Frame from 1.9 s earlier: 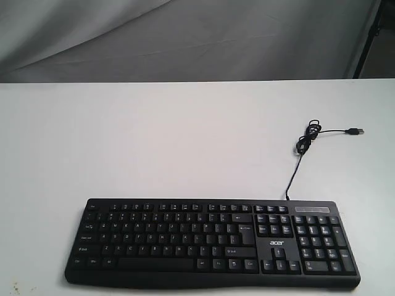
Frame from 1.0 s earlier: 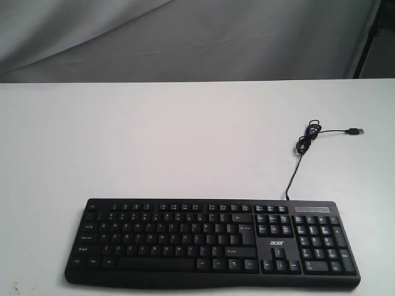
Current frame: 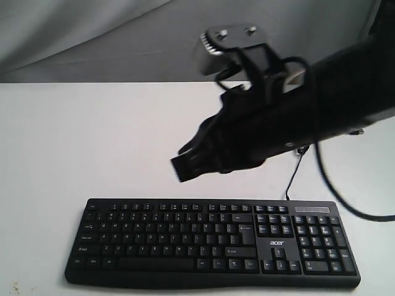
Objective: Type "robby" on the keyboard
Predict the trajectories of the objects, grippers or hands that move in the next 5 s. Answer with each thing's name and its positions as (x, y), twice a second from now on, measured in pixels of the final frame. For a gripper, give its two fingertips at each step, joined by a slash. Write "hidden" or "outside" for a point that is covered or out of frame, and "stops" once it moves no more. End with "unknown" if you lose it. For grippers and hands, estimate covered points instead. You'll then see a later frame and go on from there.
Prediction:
robot's right gripper: (168, 148)/(168, 148) (101, 199)/(101, 199) (117, 213)/(117, 213) (121, 219)/(121, 219) (121, 217)/(121, 217) (121, 216)/(121, 216) (123, 219)/(123, 219) (118, 214)/(118, 214) (172, 215)/(172, 215) (180, 211)/(180, 211) (182, 217)/(182, 217)

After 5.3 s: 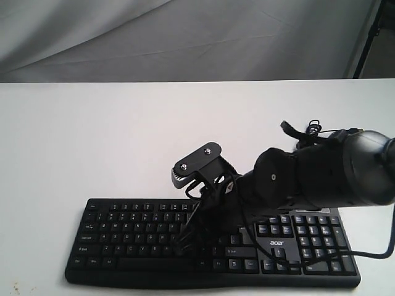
robot's right gripper: (180, 219)/(180, 219) (141, 236)/(141, 236) (135, 234)/(135, 234) (134, 247)/(134, 247) (133, 245)/(133, 245) (135, 246)/(135, 246) (137, 226)/(137, 226) (139, 208)/(139, 208) (143, 217)/(143, 217) (145, 219)/(145, 219) (153, 179)/(153, 179)

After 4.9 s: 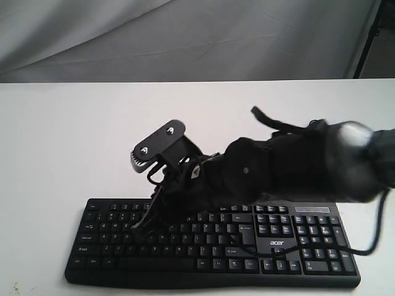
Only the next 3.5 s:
robot's right gripper: (142, 194)/(142, 194) (265, 136)/(265, 136) outside outside outside outside stops

